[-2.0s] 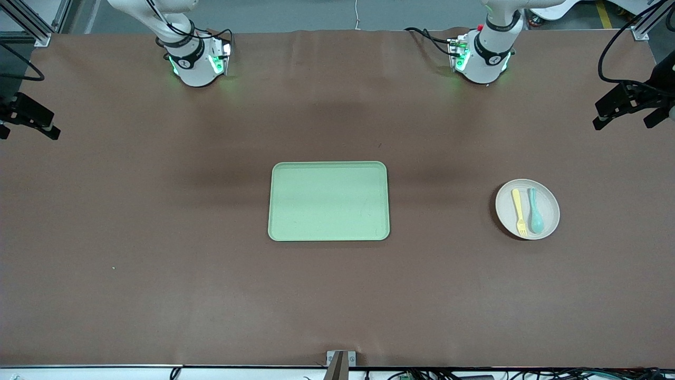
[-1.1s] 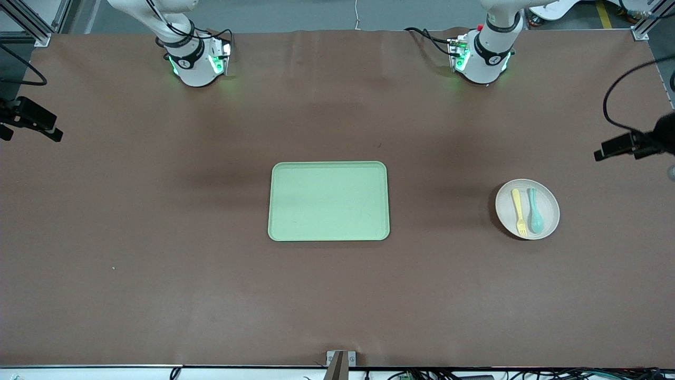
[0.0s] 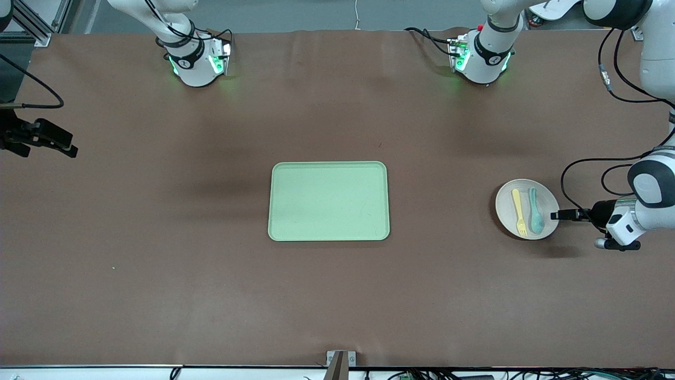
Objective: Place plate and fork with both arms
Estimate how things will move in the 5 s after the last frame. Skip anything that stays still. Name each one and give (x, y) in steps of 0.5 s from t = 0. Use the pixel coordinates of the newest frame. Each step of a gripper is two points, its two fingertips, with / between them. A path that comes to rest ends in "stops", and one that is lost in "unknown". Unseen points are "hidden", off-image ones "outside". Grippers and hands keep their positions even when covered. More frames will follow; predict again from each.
round beige plate: (527, 209) (527, 209) (527, 210) (525, 213) (518, 217) (510, 221) (479, 226) (431, 220) (406, 215) (375, 207) (357, 207)
yellow fork: (519, 212) (519, 212) (519, 214) (518, 216) (510, 220) (501, 225) (471, 230) (425, 225) (401, 220) (370, 212) (352, 211)
teal spoon: (535, 211) (535, 211) (534, 212) (534, 213) (527, 217) (519, 222) (488, 227) (442, 220) (416, 215) (386, 207) (368, 207)
robot's left gripper: (552, 218)/(572, 219) (554, 218)/(563, 219) (551, 215)/(557, 216) (551, 214)/(553, 214) (552, 215)/(553, 215) (554, 222)/(555, 222) (511, 227)/(512, 228) (461, 218)/(463, 218) (439, 213)/(440, 213) (407, 206)/(409, 206) (386, 207)/(387, 207)
robot's right gripper: (30, 153)/(74, 153) (32, 156)/(76, 157) (32, 156)/(76, 157) (32, 157)/(76, 158) (33, 160)/(77, 160) (33, 160)/(77, 160) (32, 162)/(76, 162) (32, 163)/(76, 163) (35, 169)/(79, 169) (35, 169)/(79, 169) (44, 177)/(87, 176)

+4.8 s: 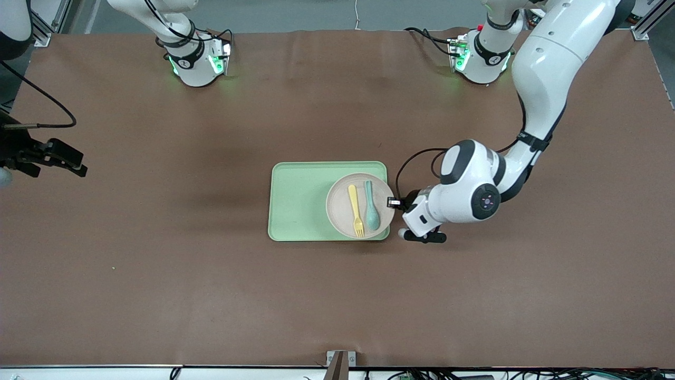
round beige plate: (360, 206) (352, 208) (345, 204) stops
yellow fork: (355, 210) (348, 212) (342, 208) stops
teal spoon: (371, 206) (363, 209) (356, 204) stops
robot's left gripper: (391, 205)/(392, 205) (380, 209)/(381, 209) (373, 205)/(374, 205) (372, 205)/(379, 206) (371, 216)/(390, 217) (418, 234)/(449, 231) (488, 227)/(521, 220) (538, 195)/(576, 188) (567, 159)/(608, 155) (580, 155)/(623, 152) (592, 146)/(638, 147)
robot's right gripper: (39, 173)/(83, 172) (46, 179)/(89, 179) (47, 179)/(89, 179) (49, 179)/(92, 178) (53, 183)/(96, 181) (98, 192)/(139, 190) (204, 214)/(241, 213) (272, 218)/(305, 215) (303, 205)/(333, 203) (325, 199)/(353, 197) (329, 198)/(355, 197)

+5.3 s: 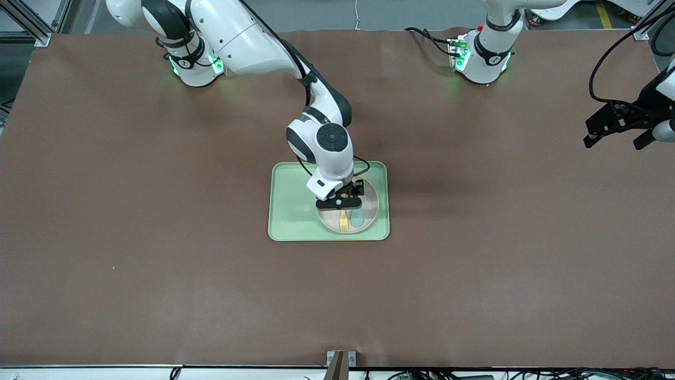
yellow fork: (343, 208) (343, 208) (342, 208) (342, 208) (334, 210) (314, 216) (294, 221) (291, 218) stops
robot's left gripper: (587, 145)/(632, 147) (582, 147)/(627, 148) (563, 144)/(608, 146) (564, 144)/(609, 146) stops
robot's right gripper: (328, 200)/(353, 198) (330, 201)/(348, 200) (333, 202)/(349, 201) (339, 202)/(344, 201) (336, 201)/(342, 201) (302, 213)/(308, 214) (287, 218)/(293, 219) (288, 211)/(293, 212) (285, 207)/(301, 209) (220, 198)/(252, 205) (74, 177)/(113, 182)

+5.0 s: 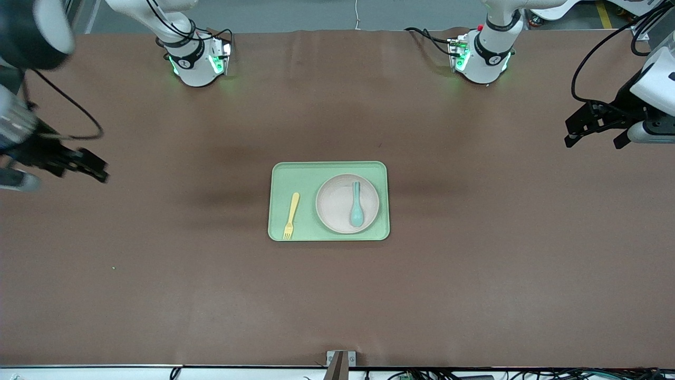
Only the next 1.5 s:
robot's left gripper: (568, 144)/(613, 145) (568, 144)/(613, 145) (567, 143)/(612, 145) (572, 127)/(618, 129)
robot's right gripper: (63, 173)/(103, 178) outside/(40, 116) outside/(44, 115) outside/(42, 119)

